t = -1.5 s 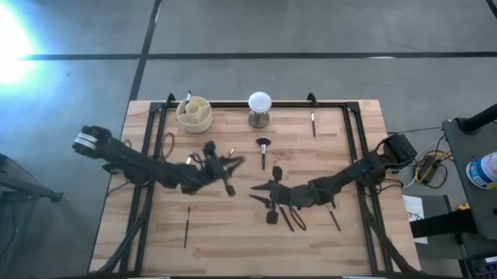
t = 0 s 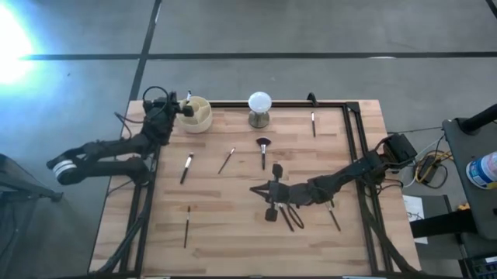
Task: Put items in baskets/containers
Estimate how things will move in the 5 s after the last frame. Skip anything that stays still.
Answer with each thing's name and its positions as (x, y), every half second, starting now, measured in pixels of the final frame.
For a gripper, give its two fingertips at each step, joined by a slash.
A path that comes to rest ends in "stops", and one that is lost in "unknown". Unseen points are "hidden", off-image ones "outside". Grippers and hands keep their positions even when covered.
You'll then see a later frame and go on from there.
slim dark makeup brush: (175, 99) (179, 100) (182, 102) (184, 103) stops
thin silver-tipped makeup brush: (227, 160) (227, 160) (227, 160) (227, 160) (227, 160) (227, 160) (227, 160) (224, 159) (219, 158) (213, 146) (198, 124)
robot's left gripper: (174, 93)/(175, 93) (181, 97)/(182, 97) (181, 99)/(184, 99) (188, 111)/(190, 112) (205, 144)/(206, 146) (216, 153)/(220, 157) (233, 146)/(236, 150) (230, 146)/(234, 150) (231, 148)/(232, 148) (227, 138)/(227, 138) (203, 119)/(203, 119)

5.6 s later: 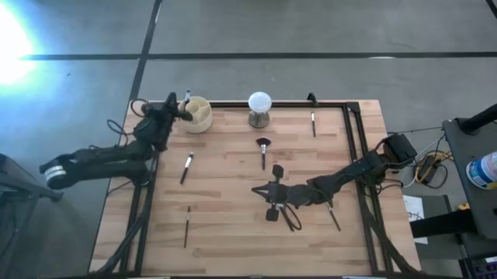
thin silver-tipped makeup brush: (174, 98) (179, 93) (184, 91) (185, 99) (186, 104) stops
robot's left gripper: (174, 93)/(174, 93) (177, 83)/(177, 83) (184, 83)/(184, 83) (184, 90)/(185, 90) (192, 98)/(193, 99) (216, 144)/(216, 144) (218, 161)/(218, 161) stops
robot's right gripper: (252, 190)/(252, 190) (250, 189)/(250, 189) (250, 188)/(250, 188) (250, 189)/(250, 189) (253, 187)/(253, 187) (278, 176)/(278, 176) (287, 187)/(287, 187) (280, 206)/(281, 203) (280, 202)/(281, 200) (286, 202)/(288, 199) (297, 201)/(301, 197)

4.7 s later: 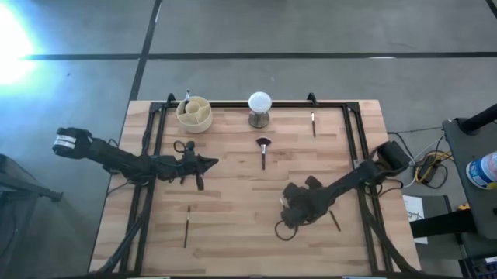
black-handled makeup brush: (288, 214) (291, 214) (292, 213) (291, 211) (289, 204) (279, 191) (261, 186) (256, 193) (255, 197) (256, 197) (239, 158)
robot's left gripper: (218, 160)/(218, 160) (218, 160)/(218, 160) (218, 160)/(218, 160) (218, 160)/(218, 160) (218, 160)/(218, 160) (220, 166)/(220, 166) (236, 184)/(236, 189) (252, 196)/(251, 202) (258, 195)/(257, 200) (262, 195)/(262, 197) (243, 155)/(243, 156)
robot's right gripper: (294, 198)/(296, 195) (295, 201)/(299, 198) (295, 200)/(297, 198) (293, 198)/(293, 198) (291, 196)/(292, 196) (279, 182)/(279, 182) (257, 186)/(257, 186) (257, 194)/(257, 194) (256, 197)/(256, 197) (256, 196)/(256, 196) (259, 188)/(260, 184)

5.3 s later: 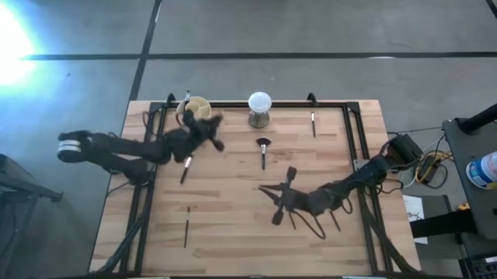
black-handled makeup brush: (219, 119) (209, 106) (207, 107) (208, 110) stops
fan makeup brush: (263, 152) (263, 152) (263, 152) (263, 152) (263, 152) (263, 152) (263, 152) (263, 152) (263, 152) (256, 155) (247, 158)
robot's left gripper: (221, 115)/(221, 115) (206, 95)/(206, 95) (209, 101)/(209, 102) (208, 106)/(212, 109) (222, 147)/(223, 148) (222, 155)/(222, 155) (226, 156)/(226, 156) (226, 156)/(226, 156) (224, 154)/(224, 154) (228, 157)/(228, 158) (230, 164)/(231, 167)
robot's right gripper: (259, 187)/(259, 186) (259, 187)/(259, 187) (259, 187)/(259, 187) (260, 186)/(260, 186) (273, 182)/(273, 182) (298, 170)/(298, 170) (284, 161)/(287, 159) (268, 155)/(273, 151) (262, 158)/(266, 155) (263, 160)/(264, 159) (249, 163)/(250, 162)

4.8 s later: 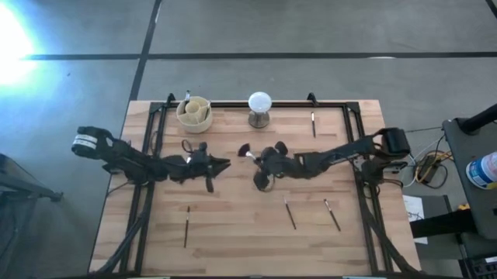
fan makeup brush: (251, 157) (242, 161) (236, 168) (236, 168) (236, 168) (236, 168) (233, 161) (221, 131) (202, 96) (194, 88) (193, 91)
robot's left gripper: (230, 161)/(231, 163) (233, 166)/(233, 170) (236, 170)/(236, 174) (237, 169)/(236, 178) (239, 164)/(238, 178) (241, 157)/(242, 169) (241, 158)/(242, 161) (226, 126)/(226, 126) (207, 82)/(208, 82) (205, 80)/(205, 81) (202, 86)/(205, 87)
robot's right gripper: (255, 161)/(255, 160) (245, 168)/(246, 167) (241, 173)/(241, 171) (241, 173)/(242, 171) (241, 174)/(242, 172) (241, 173)/(241, 171) (241, 172)/(242, 170) (247, 167)/(249, 162) (249, 170)/(249, 170) stops

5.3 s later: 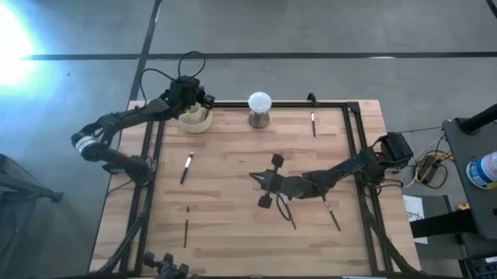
small silver and black makeup brush: (313, 124) (313, 124) (313, 124) (313, 124) (313, 124) (311, 125) (300, 131) (283, 144) (265, 164) (250, 167) (239, 150)
robot's left gripper: (199, 89)/(203, 90) (215, 116)/(216, 116) (218, 146)/(218, 146) (218, 148)/(218, 148) (218, 148)/(218, 148) (218, 148)/(218, 148) (221, 149)/(221, 149) (243, 155)/(243, 160) (256, 156)/(256, 162) (256, 159)/(255, 164) (244, 141)/(244, 141)
robot's right gripper: (250, 174)/(250, 174) (269, 171)/(269, 171) (293, 172)/(293, 172) (308, 142)/(311, 141) (316, 128)/(320, 127) (312, 130)/(314, 130) (306, 137)/(306, 137) (285, 150)/(285, 149) (268, 168)/(268, 168) (253, 174)/(253, 173) (255, 168)/(257, 163)

